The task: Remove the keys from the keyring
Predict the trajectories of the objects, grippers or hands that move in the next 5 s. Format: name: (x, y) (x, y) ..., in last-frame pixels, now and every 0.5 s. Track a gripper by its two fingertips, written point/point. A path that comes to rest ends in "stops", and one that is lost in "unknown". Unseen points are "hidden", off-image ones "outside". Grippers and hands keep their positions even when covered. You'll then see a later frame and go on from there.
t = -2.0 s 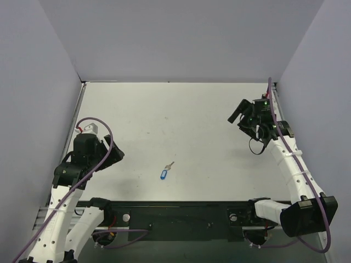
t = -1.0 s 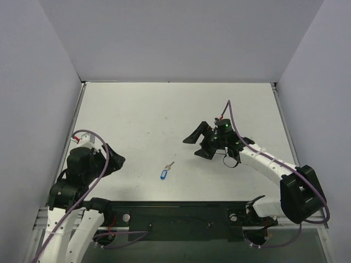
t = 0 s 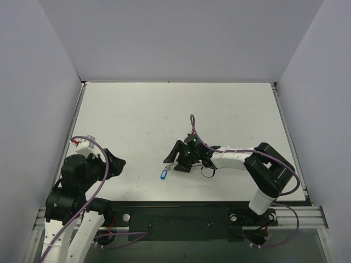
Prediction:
blue key tag: (163, 174) (163, 174) (160, 173) (158, 172) (158, 172) (157, 162) (147, 126) (141, 100) (138, 91) (133, 96) (131, 100)
silver key on keyring: (169, 165) (169, 165) hidden hidden hidden hidden hidden hidden (145, 98) hidden (138, 106)
robot's left gripper: (110, 164)/(124, 161) (111, 165)/(125, 161) (112, 165)/(125, 162) (111, 165)/(125, 162) (111, 165)/(125, 162) (112, 161)/(125, 157) (110, 128)/(118, 121) (114, 104)/(115, 94) (119, 99)/(120, 90) (130, 100)/(131, 92) (129, 100)/(130, 95)
robot's right gripper: (165, 162)/(174, 168) (160, 168)/(166, 172) (160, 170)/(165, 172) (161, 171)/(163, 172) (160, 171)/(162, 172) (159, 162)/(161, 163) (150, 126)/(151, 127) (146, 99)/(146, 101) (142, 91)/(142, 93) (137, 97)/(137, 98) (135, 99)/(135, 101)

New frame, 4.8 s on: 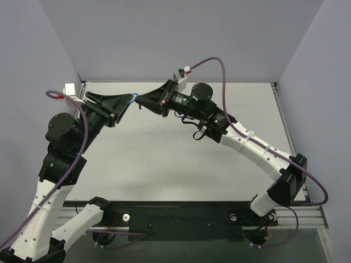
blue key tag: (132, 99) (129, 101) (128, 102) (128, 101) (134, 100) (139, 97) (141, 96) (144, 94) (145, 92) (145, 94) (144, 95)
silver key on keyring: (140, 104) (135, 108) (135, 106) (135, 105) (142, 105) (144, 104) (146, 103) (149, 100) (150, 97) stops
robot's left gripper: (130, 99)/(131, 94) (128, 100)/(129, 96) (128, 98)/(128, 98) (126, 99)/(126, 99) (133, 96)/(133, 96) (137, 93)/(137, 93) (139, 91)/(139, 91) stops
robot's right gripper: (136, 99)/(136, 100) (132, 101)/(133, 103) (131, 101)/(131, 103) (150, 79)/(151, 93) (146, 91)/(147, 108) (147, 85)/(140, 106) (151, 77)/(141, 95) (151, 77)/(141, 95) (150, 80)/(141, 98) (150, 83)/(143, 96) (149, 86)/(145, 93)

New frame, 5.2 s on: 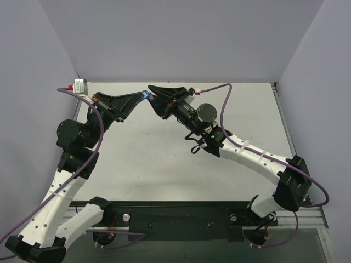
blue key tag: (144, 95) (141, 99) (139, 102) (140, 106) (150, 111) (155, 114) (159, 125) (161, 121) (161, 119) stops
silver key on keyring: (151, 98) (151, 99) (149, 101) (151, 103) (154, 104) (156, 104) (159, 114) (163, 111) (166, 107) stops
robot's left gripper: (142, 92)/(142, 92) (137, 98)/(137, 98) (137, 99)/(137, 99) (138, 102)/(138, 102) (137, 111)/(140, 108) (134, 113)/(138, 113) (139, 116)/(142, 118) (138, 116)/(140, 117) (143, 104)/(144, 103) (152, 103)/(153, 102) (157, 104)/(158, 104)
robot's right gripper: (148, 86)/(145, 92) (152, 87)/(149, 92) (149, 92)/(148, 95) (149, 96)/(148, 98) (154, 98)/(154, 99) (152, 95)/(152, 96) (152, 107)/(152, 108) (159, 107)/(159, 107) (161, 98)/(162, 99) stops

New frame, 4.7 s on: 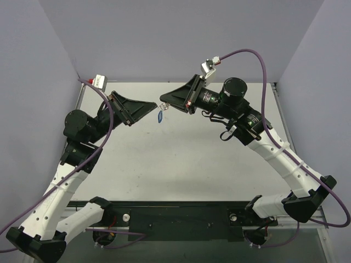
robot's left gripper: (155, 103)/(156, 103) (158, 104)/(159, 104) (159, 104)/(159, 104) (162, 105)/(162, 105) (164, 106)/(164, 106) (163, 104)/(163, 104) stops
robot's right gripper: (161, 96)/(161, 97) (160, 96)/(160, 97) (159, 96)/(160, 97) (165, 90)/(168, 97) (166, 96)/(167, 102) (167, 106)/(168, 108) (167, 106)/(168, 108) (165, 107)/(166, 109) stops

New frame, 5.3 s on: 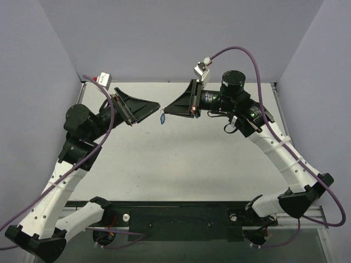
blue key tag: (163, 118) (161, 105) (159, 98) (158, 97) (157, 101) (158, 93) (159, 85) (157, 89) (155, 91) (154, 92) (151, 94)
silver key on keyring: (166, 111) (164, 97) (163, 93) (162, 94) (162, 94) (162, 82) (161, 74) (157, 78) (155, 81) (154, 83) (152, 84)
robot's left gripper: (157, 106)/(158, 103) (133, 104)/(134, 103) (137, 99)/(140, 97) (132, 95)/(138, 90) (132, 94)/(135, 91) (136, 87)/(137, 86) (142, 83)/(142, 82) (146, 81)/(147, 80) stops
robot's right gripper: (165, 109)/(165, 110) (163, 97)/(163, 98) (160, 81)/(160, 82) (159, 83)/(159, 84) (163, 97)/(163, 97) (162, 76)/(161, 77) (159, 76)/(158, 77) (157, 78)/(156, 79) (155, 80)/(154, 81) (153, 82)/(152, 83) (152, 84)/(151, 85)

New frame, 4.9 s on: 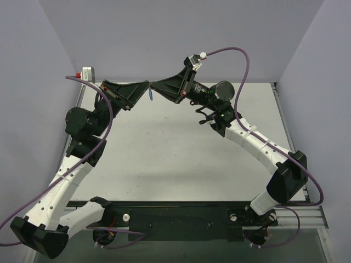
blue key tag: (151, 94) (151, 95) (152, 94) (152, 94) (153, 94) (153, 95) (154, 96) (159, 103) (159, 110) (161, 118) (162, 125)
silver key on keyring: (152, 84) (152, 84) (153, 84) (153, 84) (153, 85) (154, 85) (155, 86) (161, 94) (163, 103) (164, 112) (165, 120)
robot's left gripper: (148, 81)/(148, 81) (147, 82)/(147, 82) (146, 84)/(147, 82) (146, 83)/(147, 83) (147, 83)/(147, 83) (148, 84)/(148, 84) (149, 85)/(149, 85) (158, 93)/(158, 93) (159, 100)/(159, 100) (161, 109)/(161, 109) (161, 116)/(161, 116)
robot's right gripper: (152, 84)/(151, 85) (152, 84)/(151, 85) (153, 83)/(152, 84) (153, 83)/(153, 84) (153, 83)/(153, 84) (154, 84)/(153, 85) (153, 85)/(153, 86) (159, 95)/(159, 96) (160, 102)/(161, 103) (161, 111)/(162, 112) (162, 119)/(162, 119)

